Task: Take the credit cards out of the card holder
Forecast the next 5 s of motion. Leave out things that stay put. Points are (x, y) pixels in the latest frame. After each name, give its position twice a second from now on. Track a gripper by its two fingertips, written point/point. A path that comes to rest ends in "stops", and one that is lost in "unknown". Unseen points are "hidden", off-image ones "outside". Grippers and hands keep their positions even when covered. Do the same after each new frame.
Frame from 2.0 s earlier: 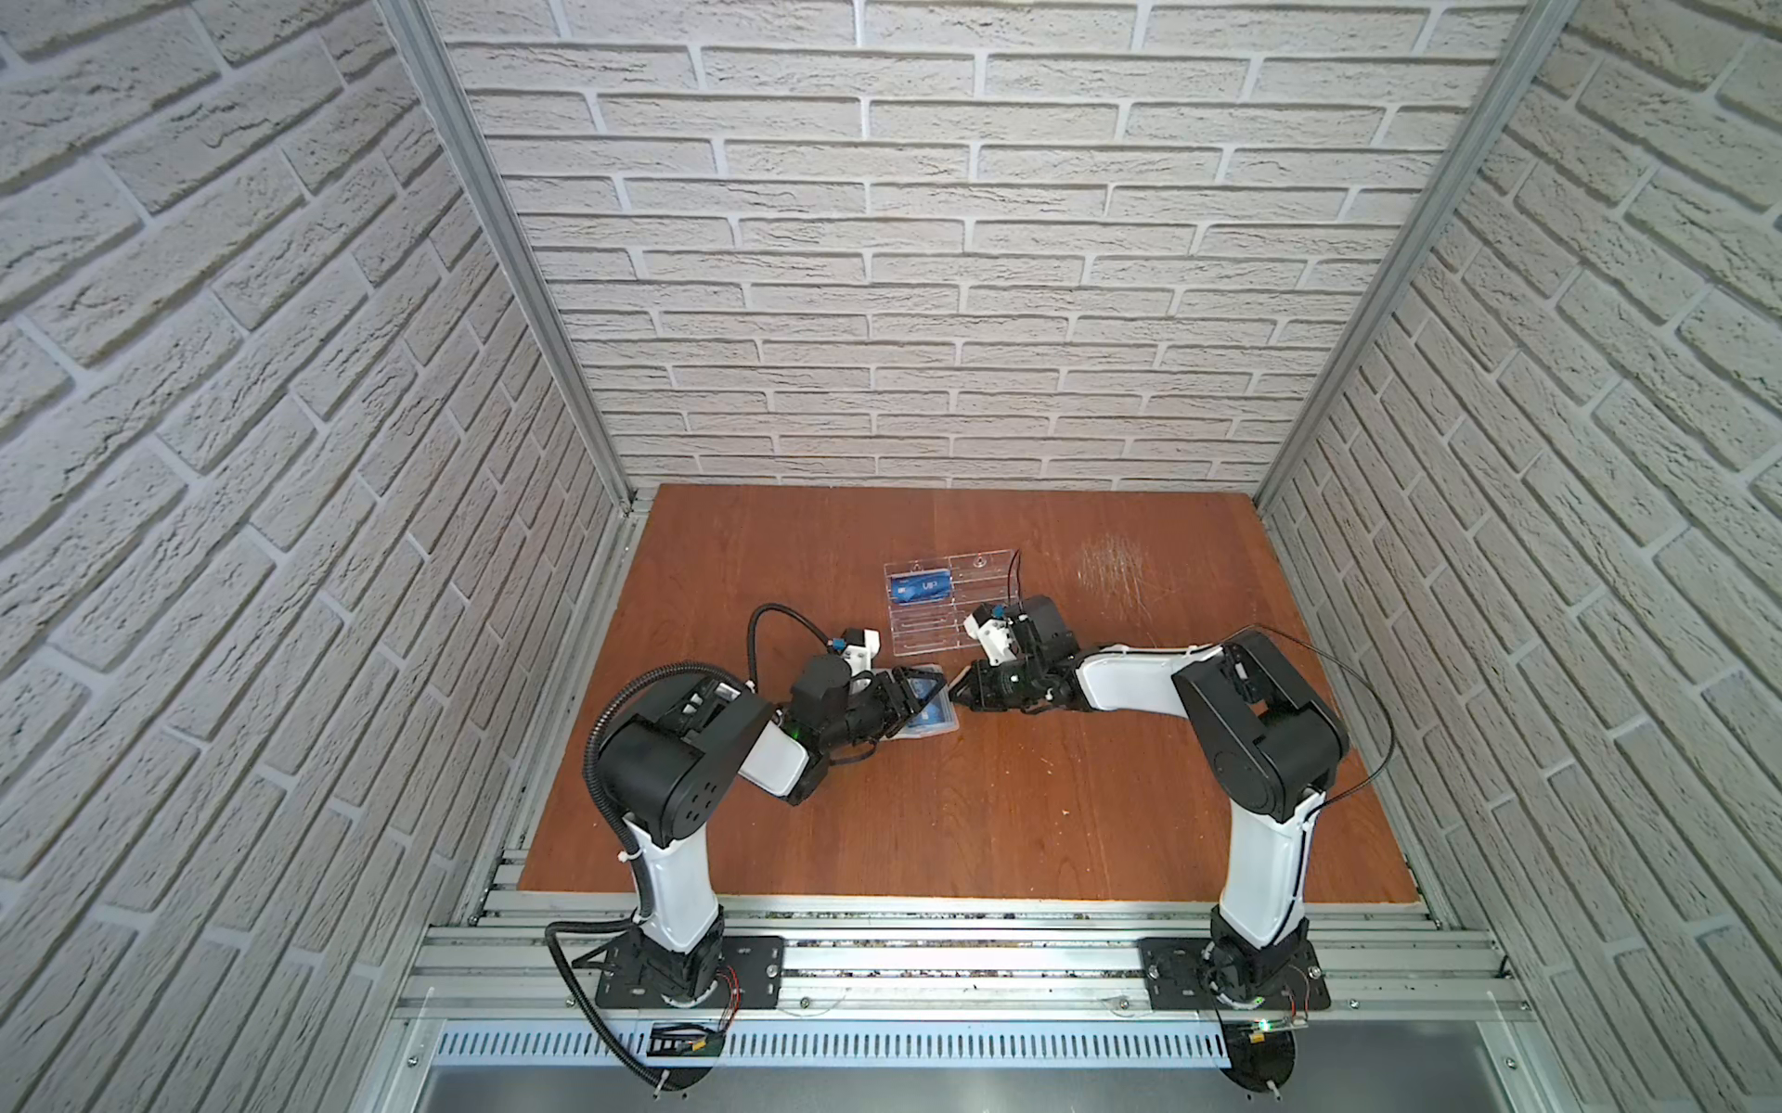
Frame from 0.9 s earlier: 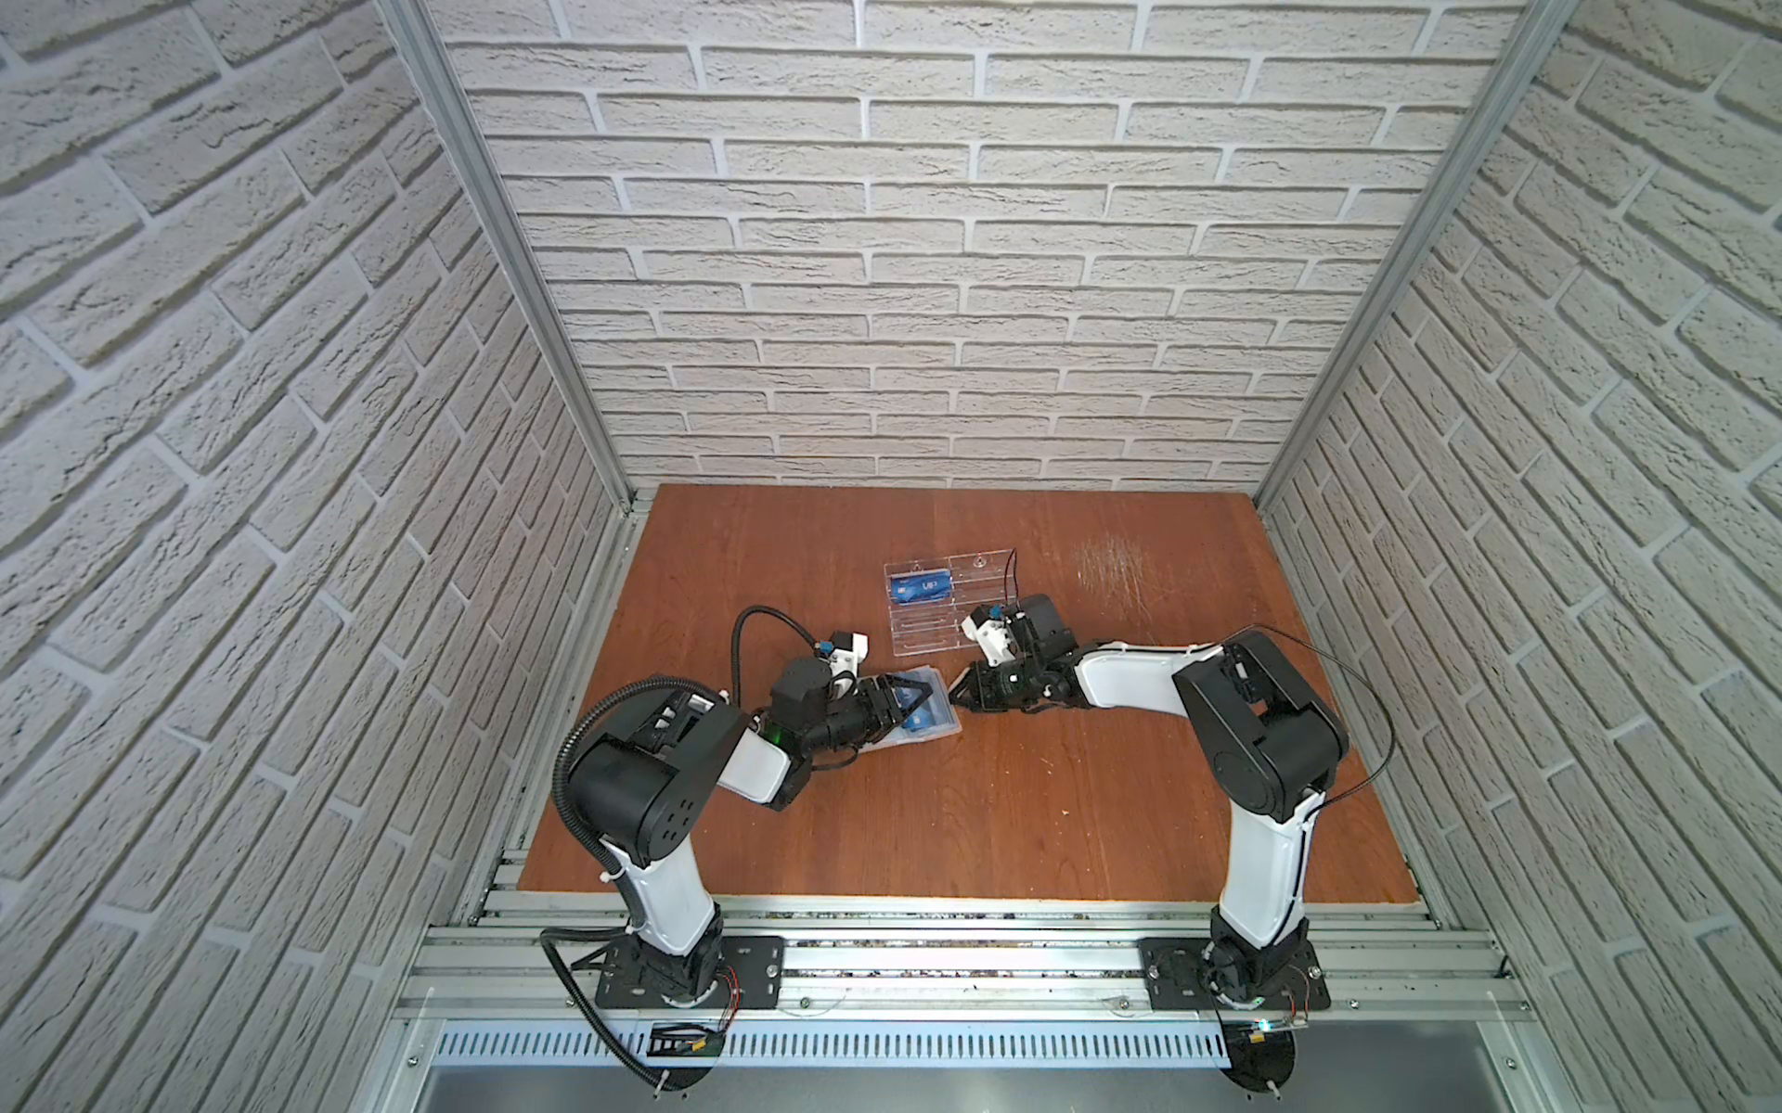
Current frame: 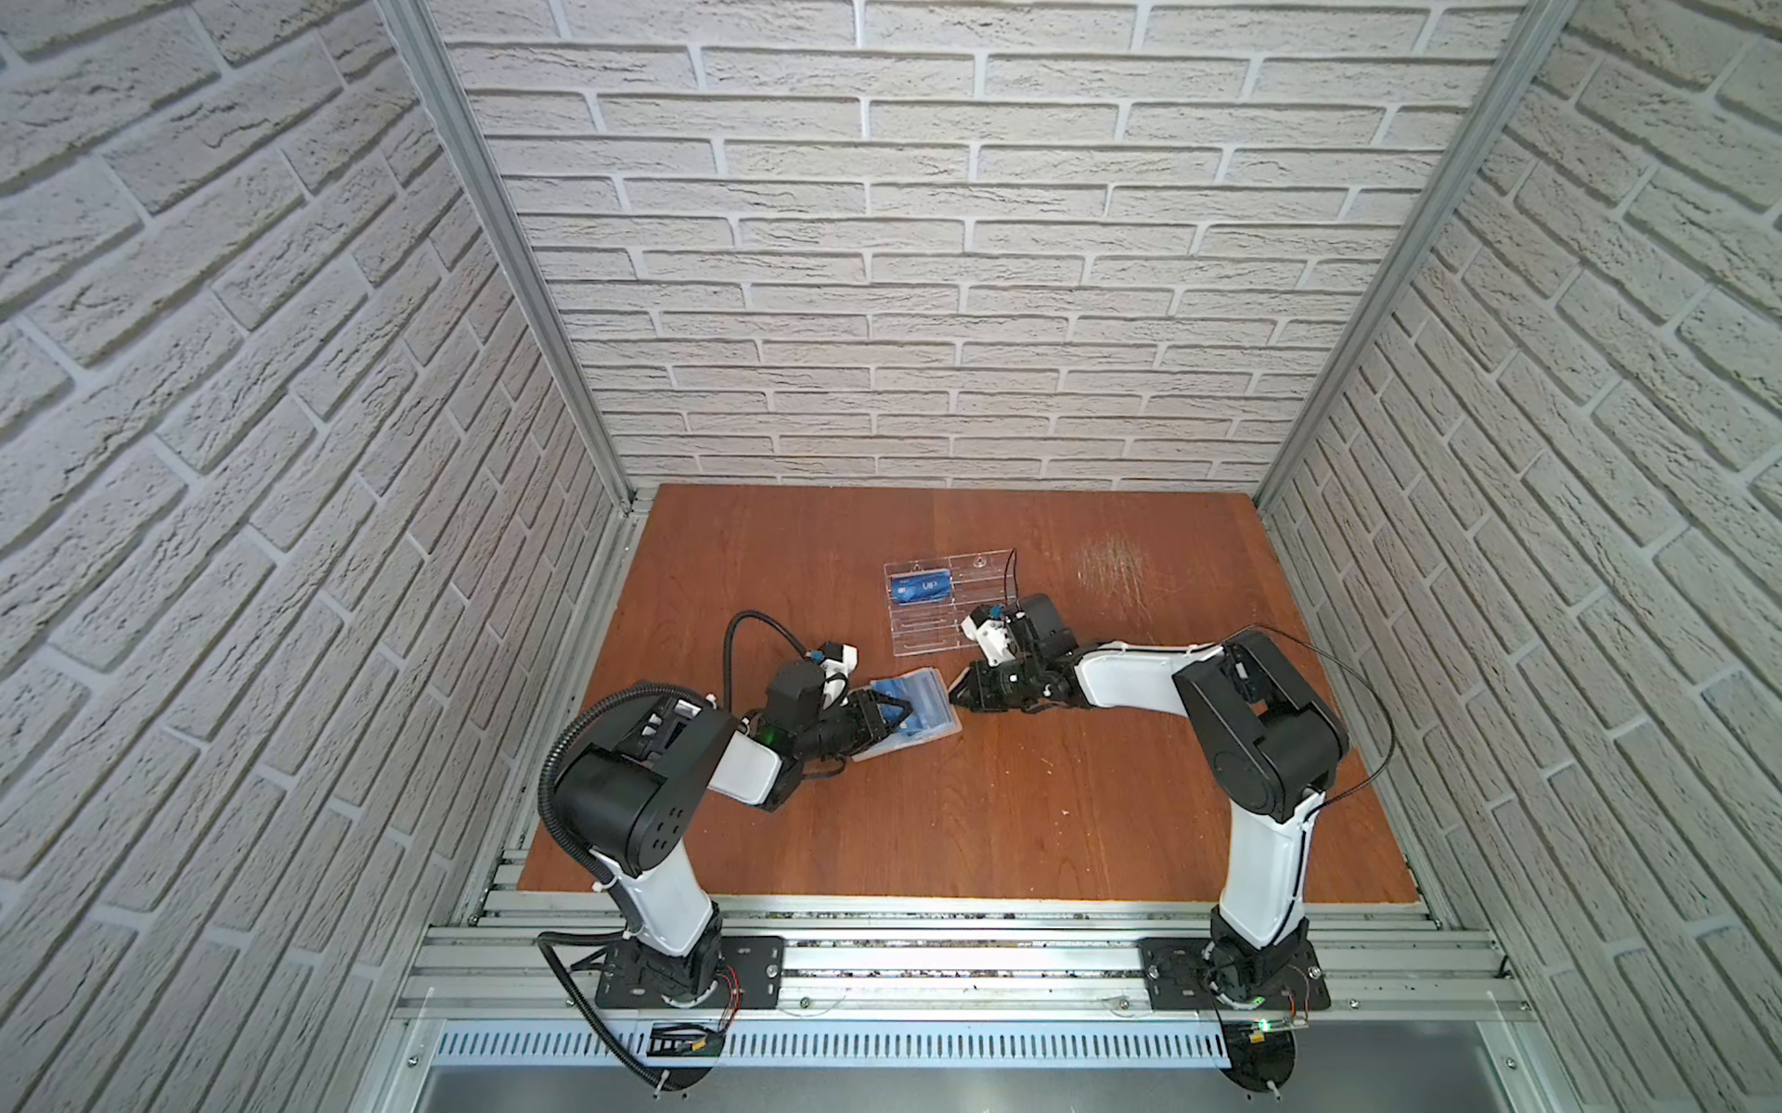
blue credit card: (891, 704) (885, 704) (881, 700) (876, 697) (872, 693) (885, 651) (903, 614) (917, 585) stops
robot's left gripper: (899, 716)/(910, 709) (898, 717)/(905, 712) (898, 713)/(899, 712) (887, 717)/(888, 717) (875, 706)/(877, 705) (886, 668)/(888, 668) (879, 614)/(881, 615) (890, 584)/(891, 586) (915, 578)/(916, 579) stops
robot's right gripper: (950, 700)/(952, 700) (950, 700)/(952, 700) (950, 700)/(952, 700) (951, 700)/(952, 700) (957, 699)/(959, 699) (958, 693)/(973, 692) (961, 678)/(1010, 673) (998, 660)/(1052, 656) stops

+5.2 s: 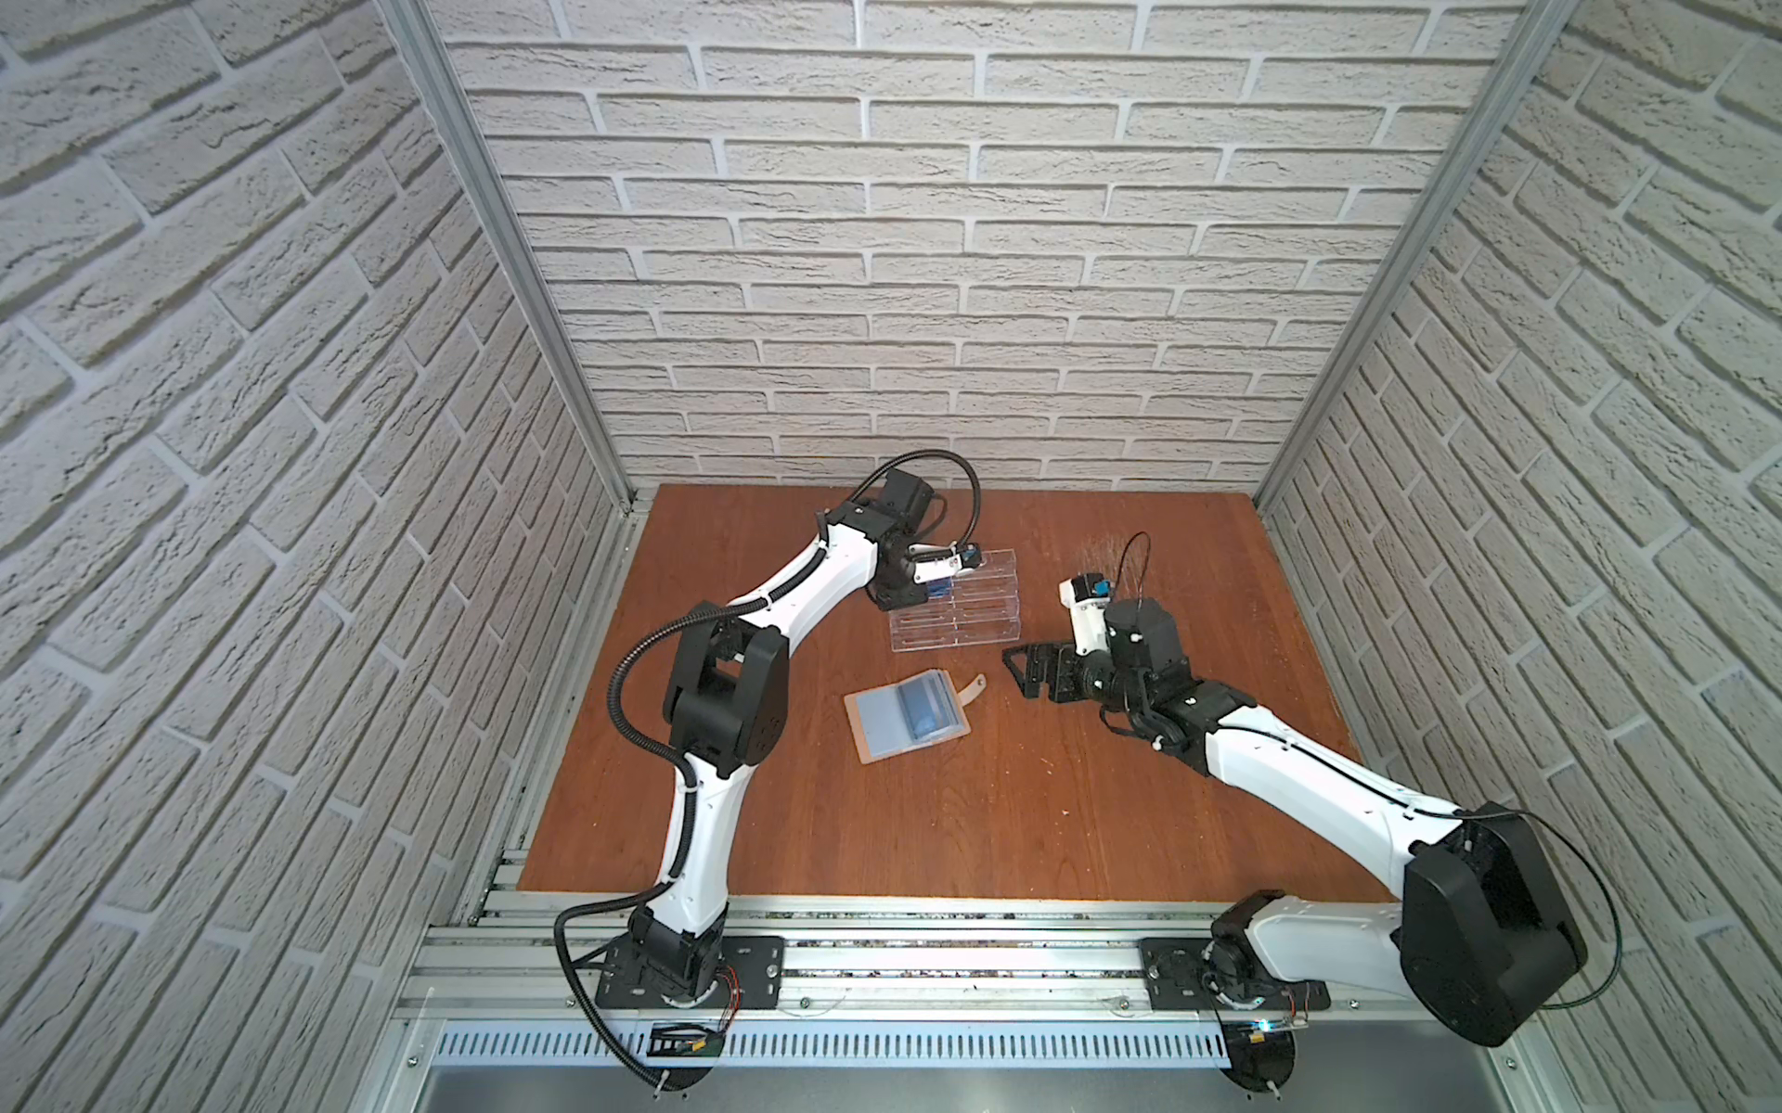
robot's left gripper: (912, 584)/(912, 586) (912, 583)/(913, 585) (913, 579)/(915, 587) (914, 578)/(916, 588) (917, 563)/(921, 576) (878, 507)/(921, 559) (771, 531)/(824, 513) (813, 558)/(852, 525) (821, 571)/(856, 536) (830, 583)/(865, 548) (836, 603)/(872, 570)
robot's right gripper: (1005, 655)/(1060, 650) (1005, 656)/(1059, 651) (1004, 655)/(1059, 650) (1004, 655)/(1059, 650) (1003, 656)/(1057, 651) (1003, 656)/(1057, 651) (966, 585)/(1025, 577) (920, 602)/(977, 578) (926, 584)/(983, 562) (923, 568)/(981, 548) (941, 585)/(1001, 566)

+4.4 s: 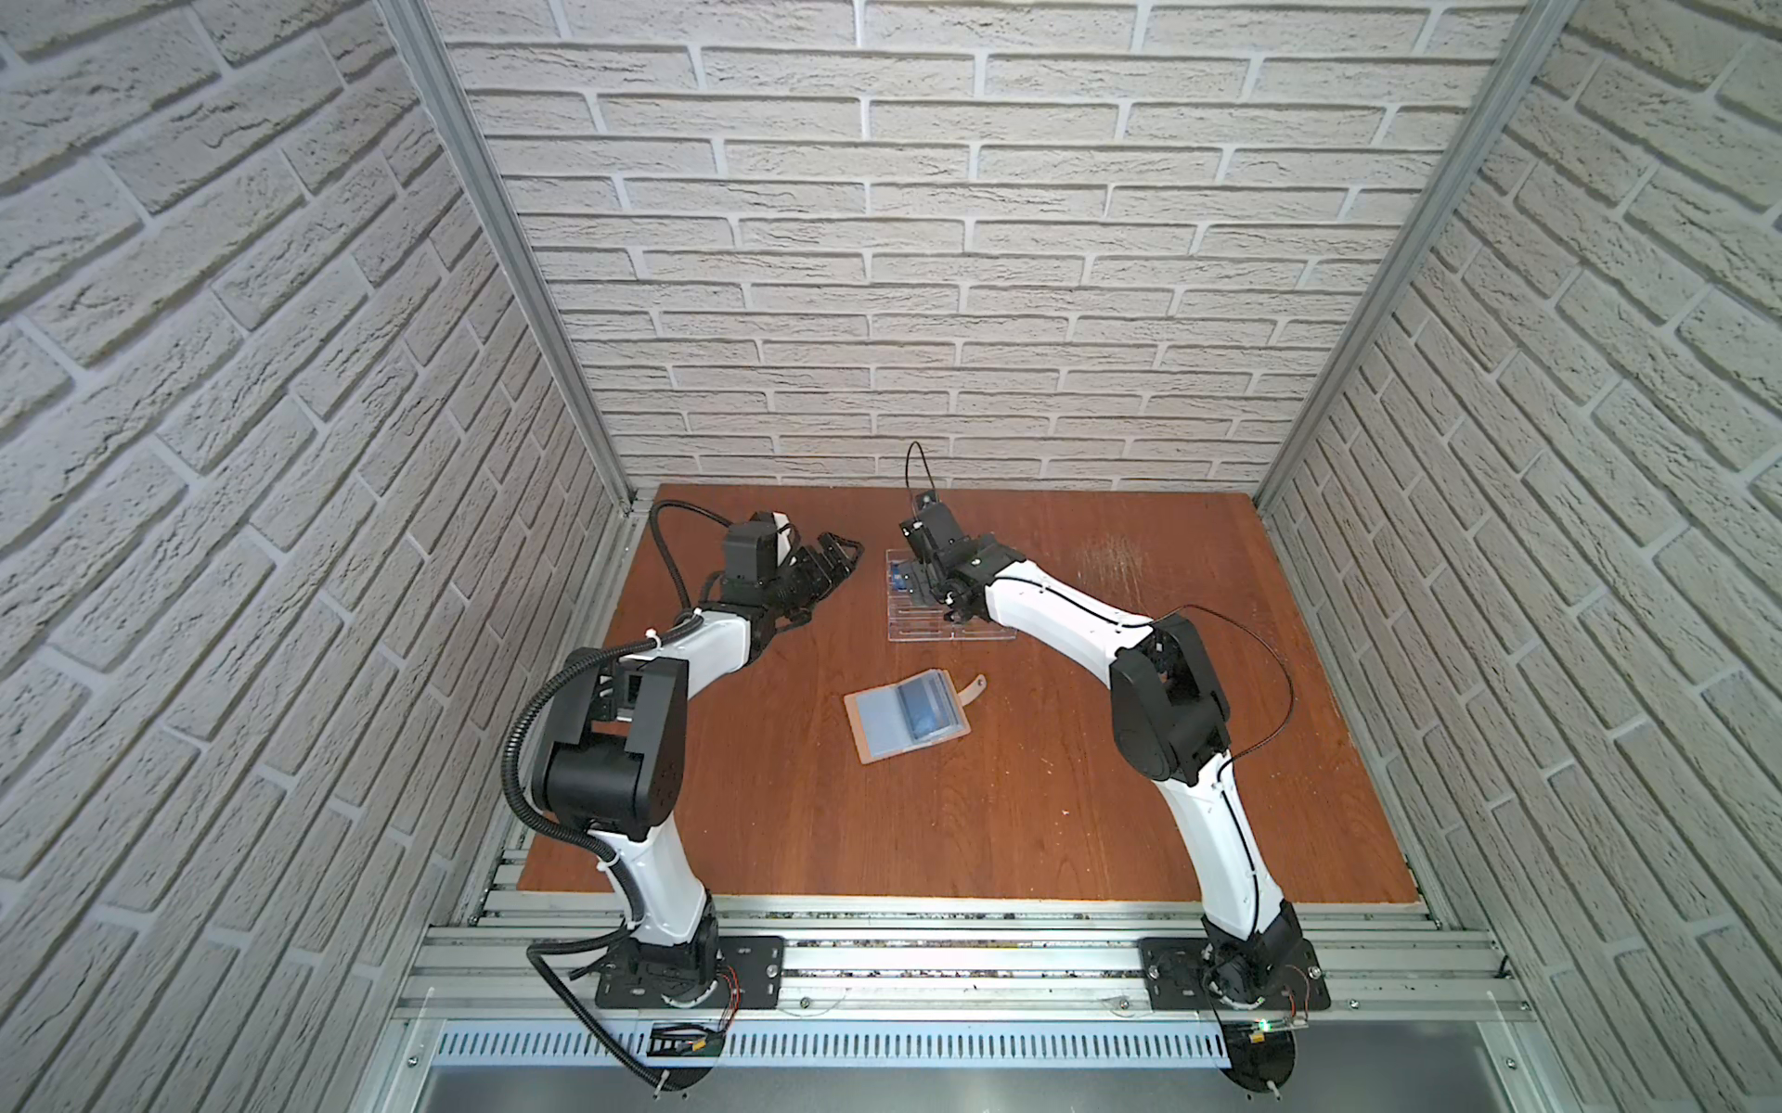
robot's left gripper: (828, 583)/(863, 548) (836, 599)/(872, 565) (844, 621)/(884, 590) (865, 693)/(909, 664) (870, 705)/(909, 668) (880, 714)/(915, 676) stops
robot's right gripper: (923, 570)/(981, 551) (934, 587)/(993, 567) (1006, 576)/(1075, 567) (1009, 683)/(1072, 671) (974, 714)/(1031, 702) (959, 719)/(1014, 705) stops

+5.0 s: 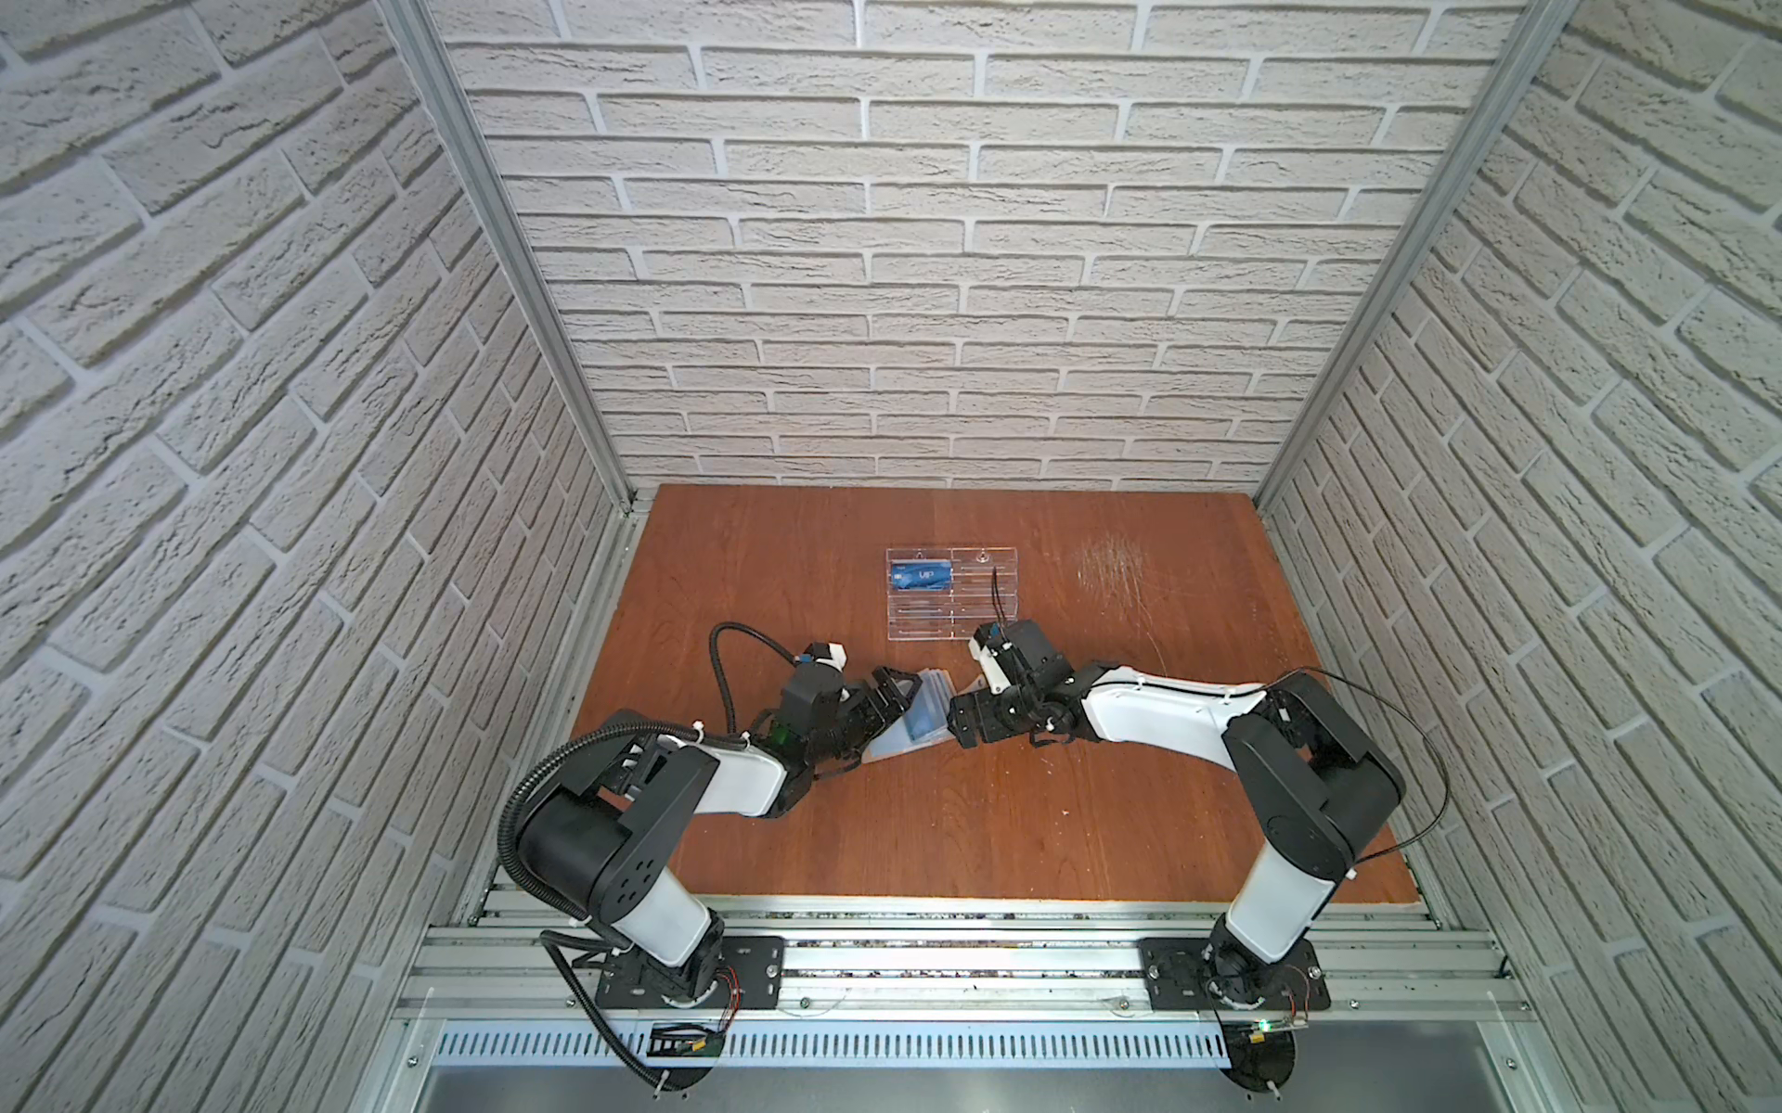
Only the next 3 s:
robot's left gripper: (884, 717)/(920, 683) (885, 718)/(921, 684) (877, 724)/(914, 689) (845, 713)/(883, 679) (736, 697)/(796, 666) (608, 709)/(677, 673) (637, 687)/(704, 666)
robot's right gripper: (948, 725)/(1004, 710) (945, 726)/(1000, 710) (929, 740)/(982, 717) (932, 726)/(987, 702) (1002, 679)/(1068, 663) (1151, 649)/(1226, 657) (1130, 660)/(1199, 662)

